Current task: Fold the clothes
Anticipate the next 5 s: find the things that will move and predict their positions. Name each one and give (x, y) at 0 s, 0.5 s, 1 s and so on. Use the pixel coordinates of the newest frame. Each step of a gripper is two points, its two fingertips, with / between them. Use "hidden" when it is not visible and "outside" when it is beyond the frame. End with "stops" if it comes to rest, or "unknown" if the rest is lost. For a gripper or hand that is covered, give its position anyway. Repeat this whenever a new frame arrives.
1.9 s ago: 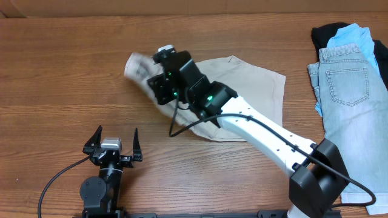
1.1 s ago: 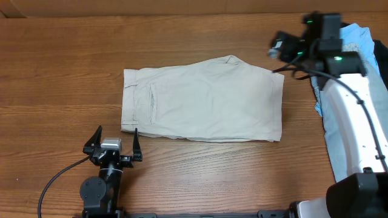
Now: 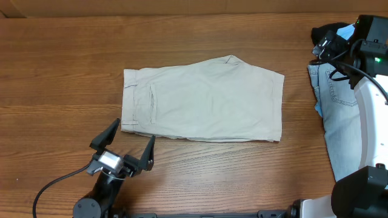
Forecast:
beige shorts: (206, 102) (206, 102) (206, 102) (206, 102) (206, 102) (206, 102) (203, 102) (179, 98) (163, 94) (178, 94) (194, 94)
left gripper: (119, 119)/(154, 136) (114, 109)/(142, 110) (124, 89)/(138, 94) (133, 74)/(137, 90) (123, 78)/(129, 92) (127, 84)/(135, 94) (128, 95)/(132, 100) (105, 88)/(108, 92) (104, 78)/(106, 82) (148, 79)/(148, 83) (192, 80)/(190, 84)

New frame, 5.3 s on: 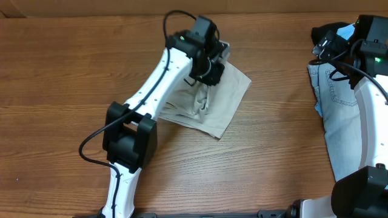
beige shorts: (202, 94) (203, 95) (204, 96) (205, 97) (207, 99) (207, 99) (207, 99) (183, 91) (133, 75) (76, 73) (57, 74)
left gripper: (216, 80)/(212, 84) (213, 86)/(209, 91) (210, 93)/(206, 98) (213, 106)/(210, 110) (215, 113)/(213, 119) (200, 100)/(202, 109) (184, 87)/(192, 99) (158, 80)/(165, 93) (108, 78)/(113, 85) (54, 88)/(57, 92) (51, 93)/(53, 96)

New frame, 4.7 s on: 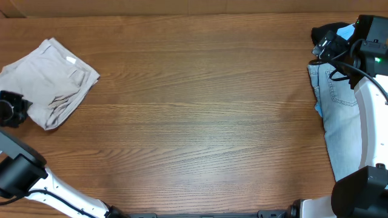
beige shorts: (48, 82) (62, 70) (62, 62) (48, 57) (49, 51) (54, 49) (56, 50) stops
left gripper: (29, 102)/(31, 105) (65, 87)/(67, 91) (78, 79)/(79, 83) (62, 68)/(64, 71) (67, 67)/(69, 70) (76, 57)/(84, 69) (71, 55)/(82, 70) (64, 55)/(76, 71) (59, 58)/(72, 74) (63, 59)/(75, 75) (66, 60)/(77, 75)

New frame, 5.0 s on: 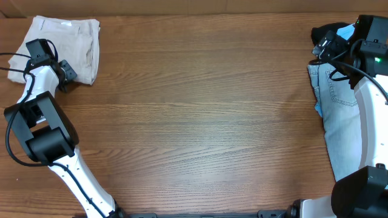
beige shorts: (59, 51) (58, 44) (60, 40) stops
left gripper: (66, 61)/(77, 76) (63, 54)/(75, 67) (70, 49)/(82, 63) (73, 52)/(84, 66) (71, 57)/(82, 73) (62, 31)/(72, 49) (66, 19)/(76, 37) (77, 37)/(87, 53) (64, 25)/(75, 42) (57, 35)/(67, 51) (54, 53)/(64, 67)

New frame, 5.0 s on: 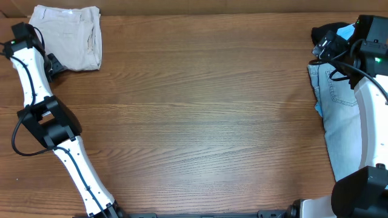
left gripper: (53, 54)/(64, 68) (43, 22)/(58, 42) (40, 21)/(60, 42) (50, 38)/(71, 57) (72, 66)/(91, 83) (94, 95)/(111, 109) (108, 111)/(127, 121) (115, 117)/(140, 123) (117, 121)/(146, 126) (117, 124)/(150, 132) (115, 124)/(149, 132)

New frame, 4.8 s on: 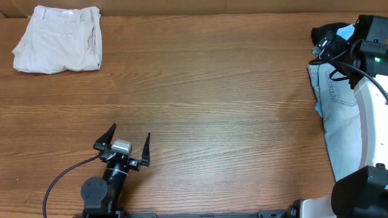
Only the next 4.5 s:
right gripper: (313, 53)/(329, 32) (313, 53)/(329, 32) (313, 53)/(329, 32) (313, 53)/(329, 32) (313, 53)/(329, 32) (322, 54)/(339, 31) (334, 55)/(352, 29) (344, 61)/(362, 31) (333, 95)/(349, 61) (309, 111)/(320, 82)

